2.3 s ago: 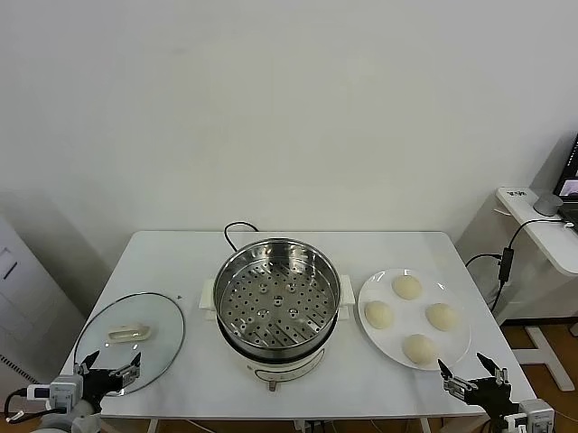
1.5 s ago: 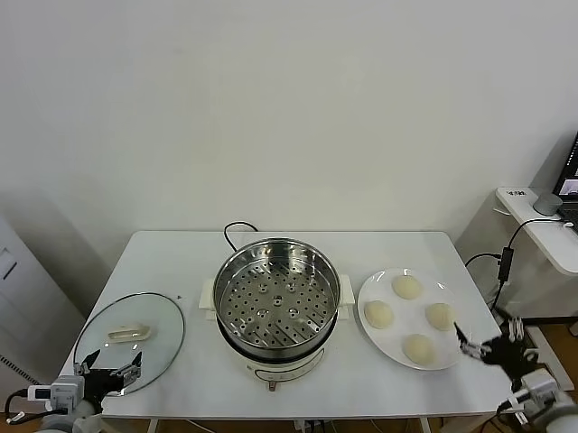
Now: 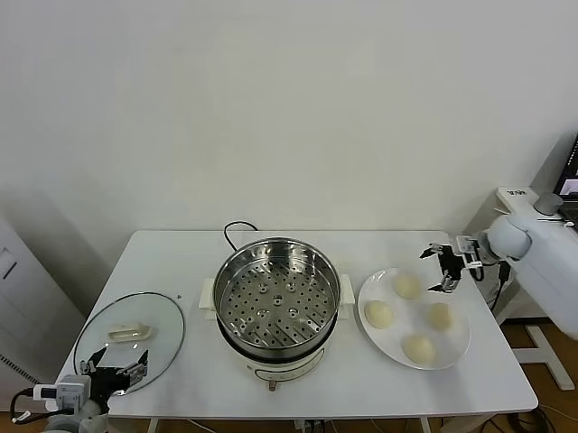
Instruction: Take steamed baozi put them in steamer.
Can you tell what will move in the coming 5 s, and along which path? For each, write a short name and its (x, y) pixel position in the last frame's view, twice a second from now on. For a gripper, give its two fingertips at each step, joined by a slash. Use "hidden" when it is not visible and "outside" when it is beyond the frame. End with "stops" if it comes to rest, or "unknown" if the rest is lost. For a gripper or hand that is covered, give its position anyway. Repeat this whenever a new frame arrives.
white baozi: (407, 287) (407, 287) (407, 287) (399, 272) (380, 236) (319, 224) (291, 244) (278, 263) (276, 270) stops
robot's left gripper: (121, 328)/(161, 330) (124, 325)/(164, 327) (125, 325)/(164, 327) (126, 326)/(166, 328) (130, 326)/(170, 329) stops
robot's right gripper: (422, 251)/(429, 281) (411, 259)/(420, 287) (411, 270)/(417, 287) (410, 260)/(415, 273) (367, 212)/(377, 226) (301, 218)/(317, 227) (278, 242)/(296, 244) (273, 261)/(291, 261) (268, 265)/(295, 266) (291, 242)/(326, 249) (360, 236)/(391, 258)

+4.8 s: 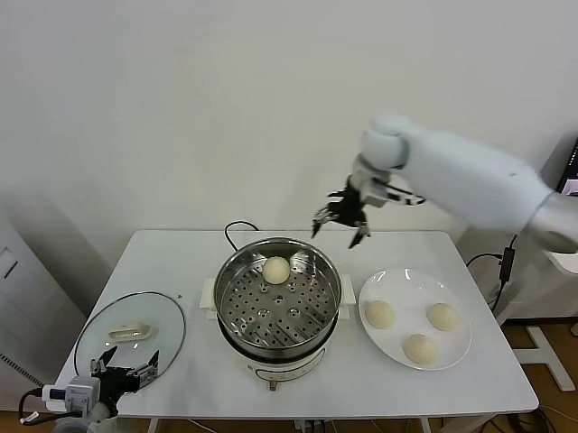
white baozi: (379, 314) (379, 314) (379, 314) (379, 314) (383, 309) (387, 304) (374, 275) (321, 261) (273, 264) (251, 286) (246, 295)
robot's right gripper: (334, 233)/(369, 248) (378, 248)/(403, 275) (380, 272)/(398, 300) (379, 287)/(394, 315) (379, 300)/(387, 317) (389, 287)/(396, 301) (387, 240)/(393, 255) (322, 234)/(324, 251) (272, 257)/(271, 273) (255, 276)/(254, 292) (253, 275)/(250, 301)

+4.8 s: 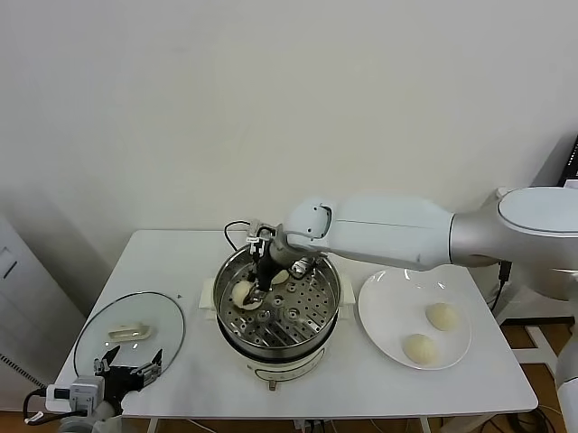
white baozi: (420, 349) (420, 349) (420, 349) (420, 349) (420, 349) (420, 349) (419, 349) (409, 315) (368, 295) (308, 299) (282, 316)
robot's right gripper: (253, 280)/(251, 299) (263, 259)/(261, 292) (355, 235)/(363, 268) (416, 267)/(431, 300) (423, 301)/(440, 333) (419, 318)/(435, 350) (422, 332)/(430, 349) (415, 302)/(422, 316) (352, 238)/(363, 252) (285, 276)/(302, 284) (281, 313)/(301, 314)

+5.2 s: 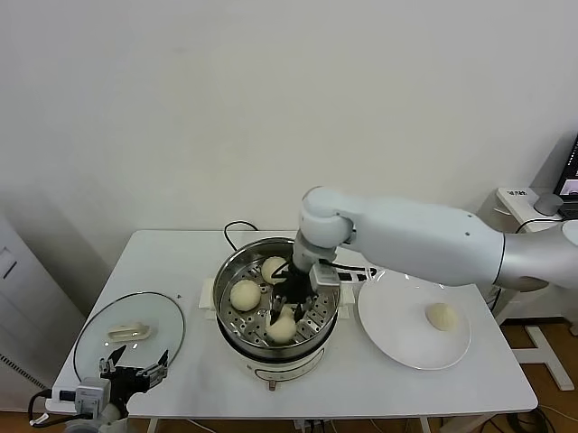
white baozi: (442, 316) (442, 316) (442, 316) (442, 316) (442, 316) (442, 316) (442, 316) (443, 314) (444, 298) (417, 253) (357, 246)
robot's right gripper: (279, 322)/(298, 321) (268, 326)/(296, 322) (281, 270)/(317, 275) (372, 223)/(400, 247) (426, 244)/(448, 272) (439, 274)/(458, 302) (437, 290)/(455, 319) (442, 302)/(451, 319) (450, 285)/(455, 296) (413, 239)/(418, 251) (349, 234)/(353, 247)

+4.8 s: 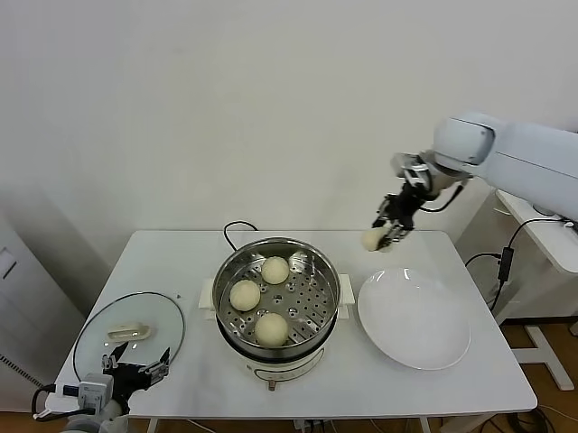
white baozi: (377, 239) (327, 256) (307, 275) (307, 291) (307, 295) stops
robot's left gripper: (142, 323)/(182, 328) (142, 324)/(182, 328) (139, 325)/(179, 329) (138, 324)/(178, 328) (138, 325)/(178, 329) (136, 321)/(176, 325) (136, 311)/(176, 315) (133, 303)/(173, 308) (110, 286)/(151, 297) (112, 285)/(140, 307) (125, 296)/(136, 319)
robot's right gripper: (374, 230)/(378, 242) (324, 247)/(327, 260) (310, 266)/(312, 279) (311, 279)/(313, 297) (311, 265)/(315, 298) (322, 226)/(319, 258) (340, 175)/(320, 199) (394, 177)/(364, 187) (446, 232)/(413, 235) (452, 265)/(419, 266) (452, 271)/(419, 272)

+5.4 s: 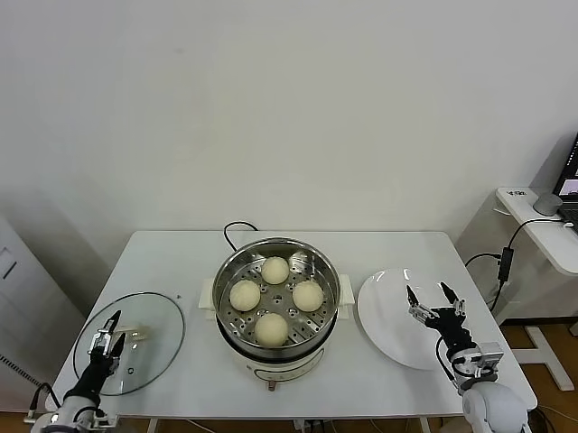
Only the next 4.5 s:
glass lid with cream handle: (129, 344) (129, 344) (130, 341) (139, 318) (149, 295) (158, 272) (201, 277) (245, 281) (268, 286) (277, 292)
robot's left gripper: (134, 295)/(140, 317) (136, 288)/(141, 309) (141, 293)/(144, 301) (131, 277)/(132, 279) (133, 241)/(134, 242) (170, 225)/(171, 227) (218, 231)/(218, 233) (260, 235)/(261, 237) (286, 239)/(286, 241) (291, 245)/(291, 247)
robot's right gripper: (451, 274)/(419, 275) (453, 277)/(420, 279) (455, 276)/(422, 278) (458, 274)/(425, 276) (461, 274)/(428, 276) (463, 270)/(429, 272) (459, 268)/(425, 270) stops

